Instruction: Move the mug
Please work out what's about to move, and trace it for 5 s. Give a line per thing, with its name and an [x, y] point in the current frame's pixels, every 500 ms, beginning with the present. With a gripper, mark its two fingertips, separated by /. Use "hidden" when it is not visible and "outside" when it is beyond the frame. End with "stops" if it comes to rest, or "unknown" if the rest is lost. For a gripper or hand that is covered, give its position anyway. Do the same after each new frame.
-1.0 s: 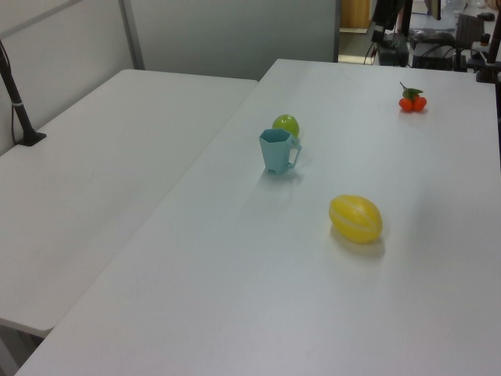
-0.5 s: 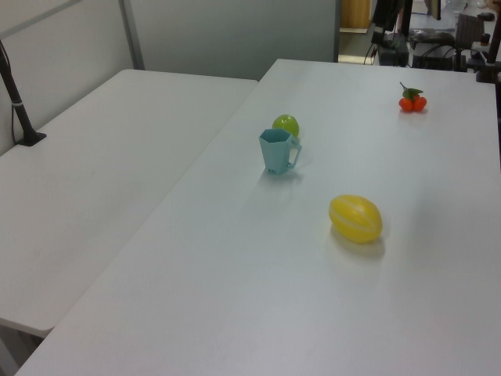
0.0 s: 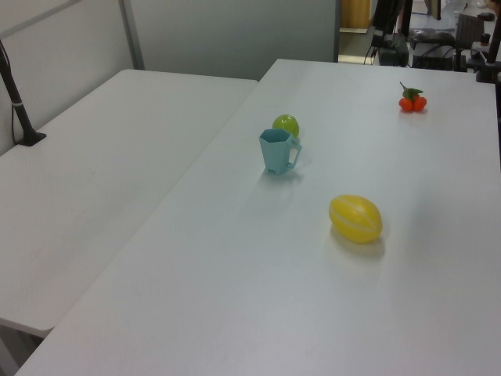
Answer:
light blue hexagonal mug: [278, 150] [278, 150] [278, 150] [278, 150] [278, 150] [278, 150] [278, 150] [275, 150] [272, 149] [270, 139] [267, 113]
gripper: [389, 36]/[378, 50] [373, 53]/[363, 67] [337, 77]/[325, 91] [320, 114]/[306, 128] [309, 130]/[296, 144] [302, 142]/[293, 155] [300, 153]/[292, 165] [296, 158]/[290, 169] [294, 162]/[292, 166] [294, 161]/[291, 165] [287, 140]/[284, 144]

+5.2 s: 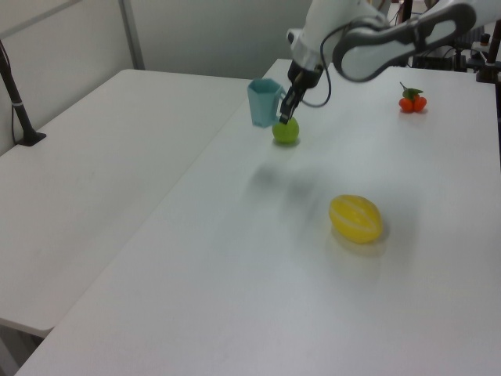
light blue hexagonal mug: [265, 102] [289, 82] [320, 80] [357, 111] [385, 144] [393, 151] [390, 151] [393, 152] stops
gripper: [287, 120]/[284, 125] [310, 89]/[306, 93] [347, 90]/[345, 94] [386, 120]/[386, 124] [416, 150]/[416, 154] [426, 158]/[426, 162] [417, 159]/[417, 163] [416, 159]/[416, 165] [420, 157]/[419, 171] [422, 146]/[421, 165] [413, 72]/[405, 86]

